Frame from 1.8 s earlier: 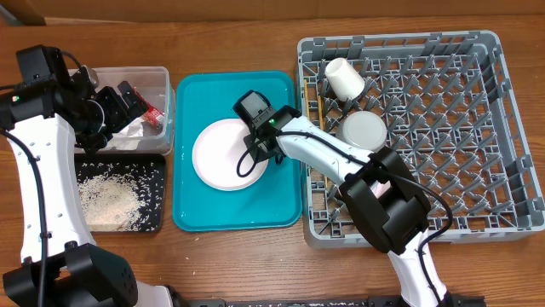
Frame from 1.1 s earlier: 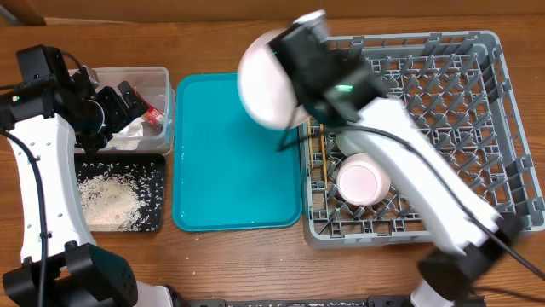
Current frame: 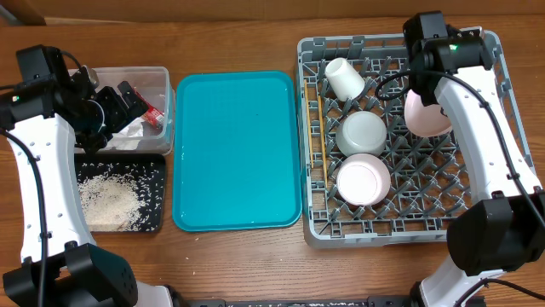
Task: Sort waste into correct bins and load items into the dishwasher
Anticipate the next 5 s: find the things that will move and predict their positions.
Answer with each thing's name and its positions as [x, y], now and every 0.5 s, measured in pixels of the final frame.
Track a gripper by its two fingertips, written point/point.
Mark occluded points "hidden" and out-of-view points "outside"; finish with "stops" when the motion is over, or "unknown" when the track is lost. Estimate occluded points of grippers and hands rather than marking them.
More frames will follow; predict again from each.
pink plate: [430, 103] [424, 103] [422, 98] [420, 94] [418, 89] stops
robot's right gripper: [476, 91]/[476, 91] [462, 91]/[463, 91] [435, 84]/[450, 85] [413, 60]/[440, 62] [357, 56]/[402, 59] [355, 56]/[401, 59] [394, 41]/[451, 44] [444, 128]/[508, 126] [418, 170]/[470, 164] [400, 167]/[443, 159] [386, 172]/[426, 168]

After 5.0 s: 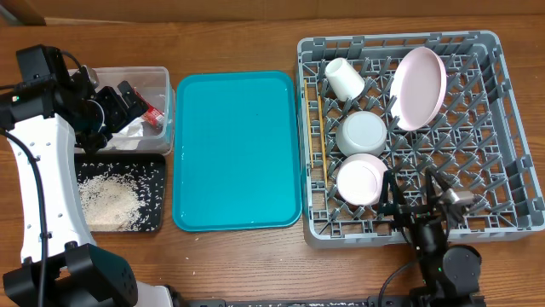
robot's left gripper: [114, 134]/[147, 106] [114, 134]/[147, 106] [114, 134]/[147, 106] [114, 134]/[148, 106] [145, 119]/[187, 101] [122, 127]/[176, 117] [143, 129]/[191, 129] [158, 164]/[200, 166] [147, 183]/[188, 177] stops

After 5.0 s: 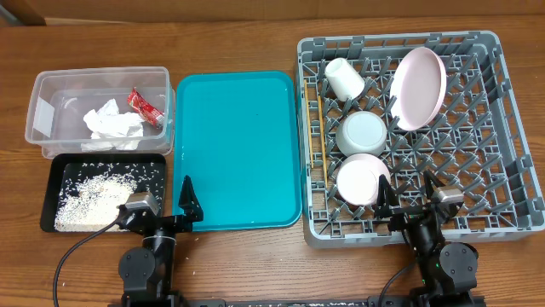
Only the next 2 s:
robot's right gripper: [382, 176]/[425, 171] [392, 173]/[435, 171] [393, 174]/[440, 169] stops

